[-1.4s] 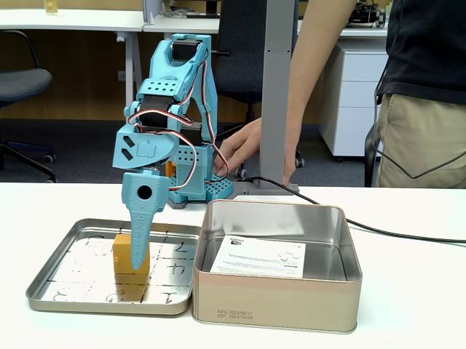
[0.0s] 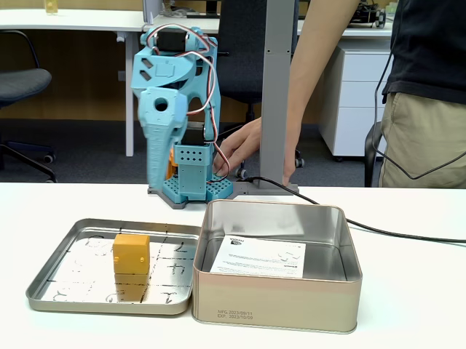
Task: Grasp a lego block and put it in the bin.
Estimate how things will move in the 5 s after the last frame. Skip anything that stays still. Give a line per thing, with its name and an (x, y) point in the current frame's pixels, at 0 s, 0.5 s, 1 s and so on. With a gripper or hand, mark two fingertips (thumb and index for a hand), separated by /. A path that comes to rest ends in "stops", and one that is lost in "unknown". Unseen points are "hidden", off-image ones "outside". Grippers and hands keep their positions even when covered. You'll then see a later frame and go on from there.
yellow lego block: (131, 254) (131, 254) (131, 254) (131, 254) (131, 254) (131, 254) (130, 256) (184, 213) (238, 170) (264, 158) (248, 192)
gripper: (152, 191)/(152, 192) (154, 201)/(158, 201) (127, 241)/(140, 236) (131, 262)/(142, 252) (130, 277)/(142, 267) (127, 286)/(137, 277) (126, 292)/(133, 286) (128, 275)/(132, 271) (194, 174)/(193, 177) (318, 179)/(311, 182) (267, 249)/(262, 247)

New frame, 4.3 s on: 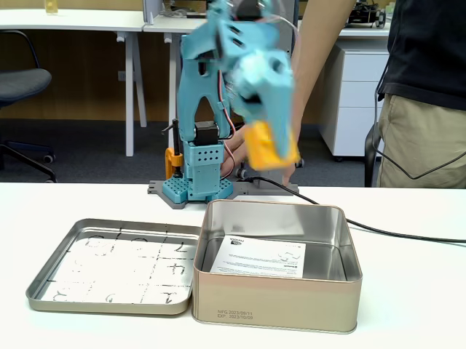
yellow lego block: (271, 145) (255, 179) (238, 213) (230, 238) (233, 248) (234, 254) stops
human hand: (285, 184)/(219, 175) (285, 184)/(219, 175) (285, 184)/(219, 175) (285, 184)/(219, 175) (285, 184)/(219, 175) (285, 184)/(219, 175) (285, 184)/(219, 175) (285, 184)/(219, 175) (297, 178)/(241, 172) (311, 171)/(268, 168) (323, 165)/(290, 164)
gripper: (285, 146)/(280, 151) (300, 225)/(294, 225) (243, 260)/(238, 257) (245, 261)/(240, 258) (254, 262)/(244, 257) (279, 233)/(253, 234) (230, 128)/(224, 162) (137, 185)/(150, 199) (137, 254)/(140, 254) (149, 261)/(149, 261) (155, 263)/(155, 263)

